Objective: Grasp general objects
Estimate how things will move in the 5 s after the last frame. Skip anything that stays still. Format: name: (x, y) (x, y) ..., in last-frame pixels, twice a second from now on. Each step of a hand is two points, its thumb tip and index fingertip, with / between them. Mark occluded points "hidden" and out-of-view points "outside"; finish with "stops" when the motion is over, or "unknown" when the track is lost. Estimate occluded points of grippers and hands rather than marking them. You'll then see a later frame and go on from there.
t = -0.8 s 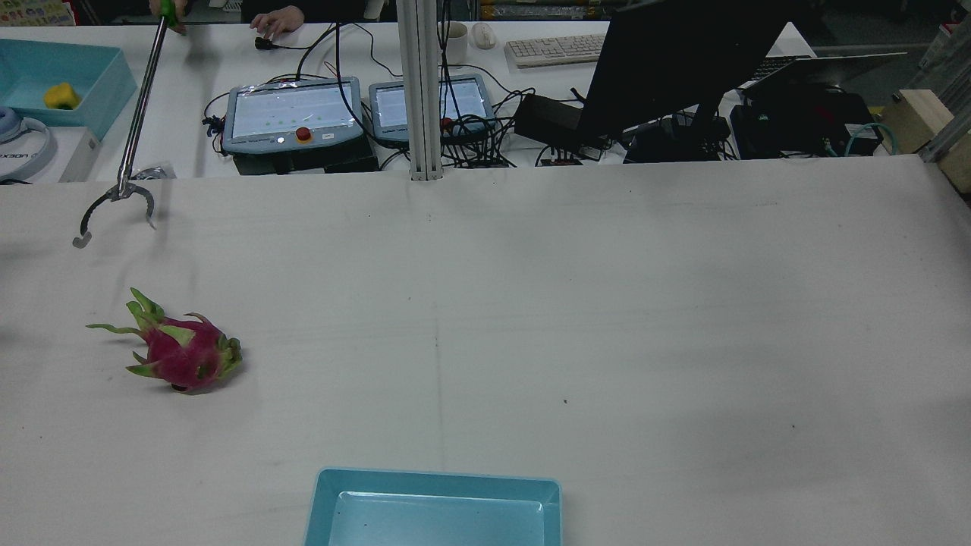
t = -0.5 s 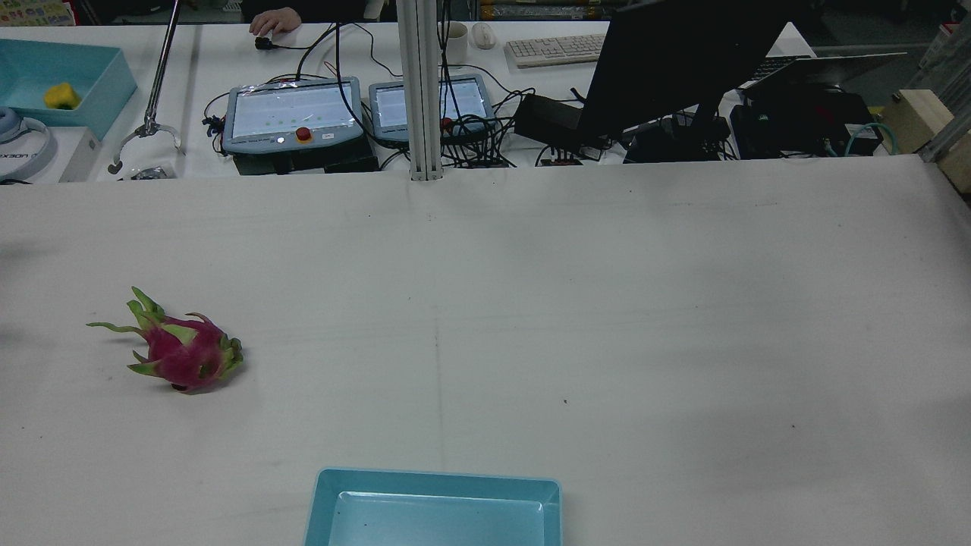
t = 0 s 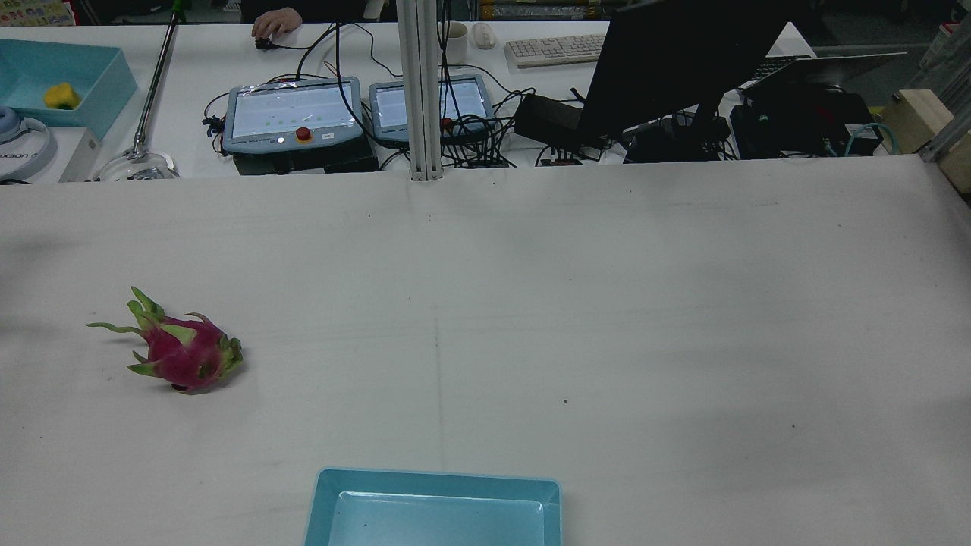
pink dragon fruit: (184, 349) (184, 349) (184, 349) (184, 349) (184, 349) (184, 349) (184, 349) (184, 349) (185, 350) (181, 360) (175, 372)
left white five-fingered robot hand: outside outside outside (90, 346)/(136, 214) (115, 376)/(171, 252) (121, 385)/(179, 265) (147, 400)/(201, 283) (161, 405)/(210, 288) (168, 406)/(213, 288) (168, 410)/(201, 313) (162, 416)/(183, 336)

